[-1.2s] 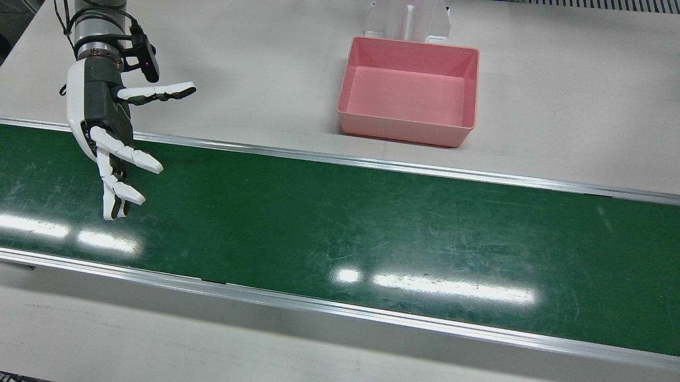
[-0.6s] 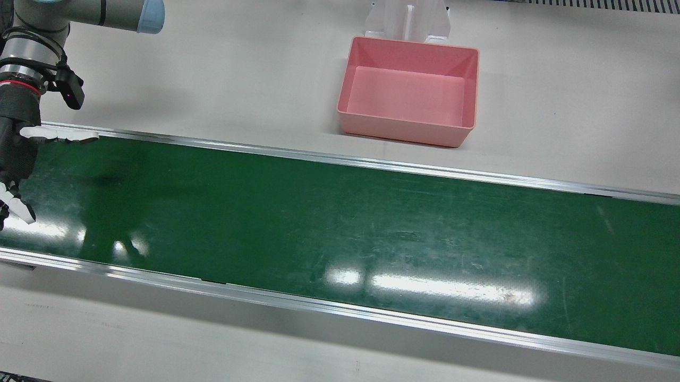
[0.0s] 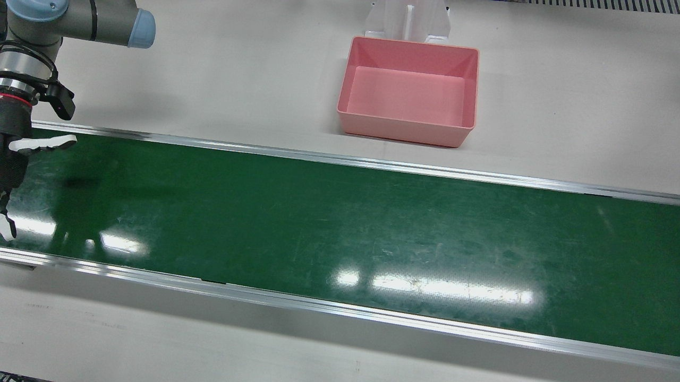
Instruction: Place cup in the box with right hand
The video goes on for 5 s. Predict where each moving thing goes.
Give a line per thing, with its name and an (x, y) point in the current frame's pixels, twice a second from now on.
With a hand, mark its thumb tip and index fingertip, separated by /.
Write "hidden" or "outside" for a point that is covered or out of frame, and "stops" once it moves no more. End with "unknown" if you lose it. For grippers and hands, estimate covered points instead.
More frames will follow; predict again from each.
light blue plastic cup: hidden hidden hidden (484, 244) (404, 233) (317, 221) (233, 209) (167, 201) (111, 192) (92, 184) (158, 139)
five-fingered robot hand: (75, 140)/(14, 237) (80, 141)/(18, 237) (84, 142)/(23, 237) (89, 143)/(27, 238) (102, 146)/(45, 239) (116, 148)/(63, 241) (128, 150)/(80, 243) (129, 149)/(84, 242) (130, 154)/(90, 236) (125, 182)/(104, 212) (185, 138)/(180, 160)

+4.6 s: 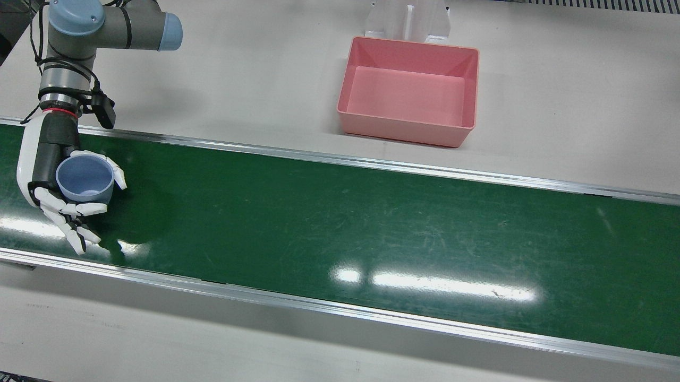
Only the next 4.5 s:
light blue plastic cup: (88, 183) (173, 129) (258, 76) (344, 23) (375, 18) (375, 49) (365, 90) (364, 104) stops
five-fingered robot hand: (124, 187)/(106, 208) (199, 128)/(196, 150) (273, 69)/(286, 91) (347, 10)/(375, 33) (375, 3)/(408, 29) (378, 1)/(418, 37) (376, 0)/(422, 47) (358, 0)/(411, 43) (282, 27)/(304, 73) (152, 84)/(100, 148)

